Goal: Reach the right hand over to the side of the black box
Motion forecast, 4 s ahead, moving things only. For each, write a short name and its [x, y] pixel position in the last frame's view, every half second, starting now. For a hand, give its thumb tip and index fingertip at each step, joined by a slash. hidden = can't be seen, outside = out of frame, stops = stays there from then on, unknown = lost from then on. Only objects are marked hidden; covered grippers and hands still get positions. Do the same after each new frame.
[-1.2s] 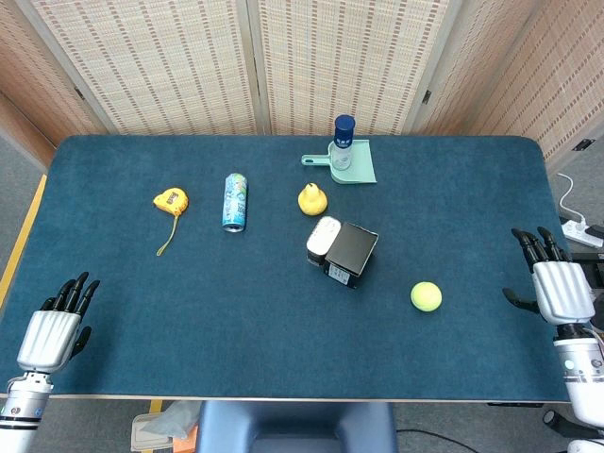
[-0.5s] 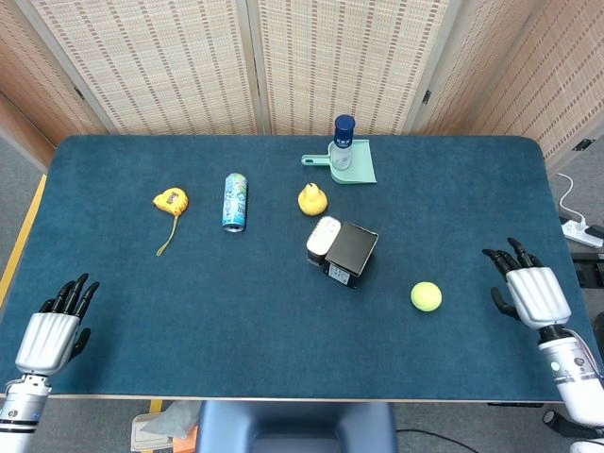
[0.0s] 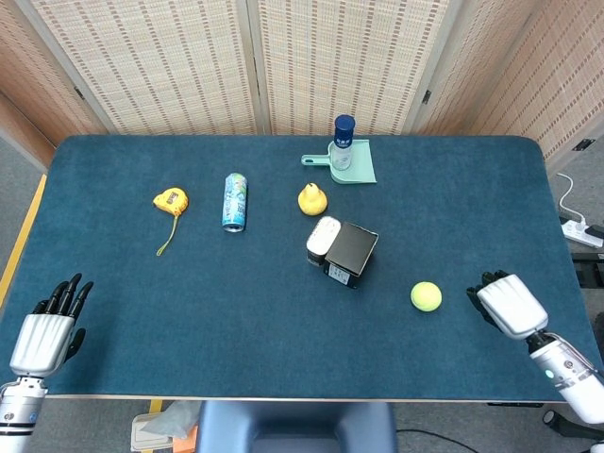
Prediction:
yellow tennis ball: [426, 296] [426, 296] [426, 296] [404, 278] [391, 267] [380, 259] [373, 257] hidden hidden
right robot hand: [468, 290]/[477, 287] [471, 307]/[479, 303] [445, 302]/[452, 297] [422, 299]/[429, 294] [403, 284]/[410, 277] [394, 278]/[392, 267] [396, 282]/[384, 263] [391, 292]/[375, 263] [391, 297]/[373, 261]

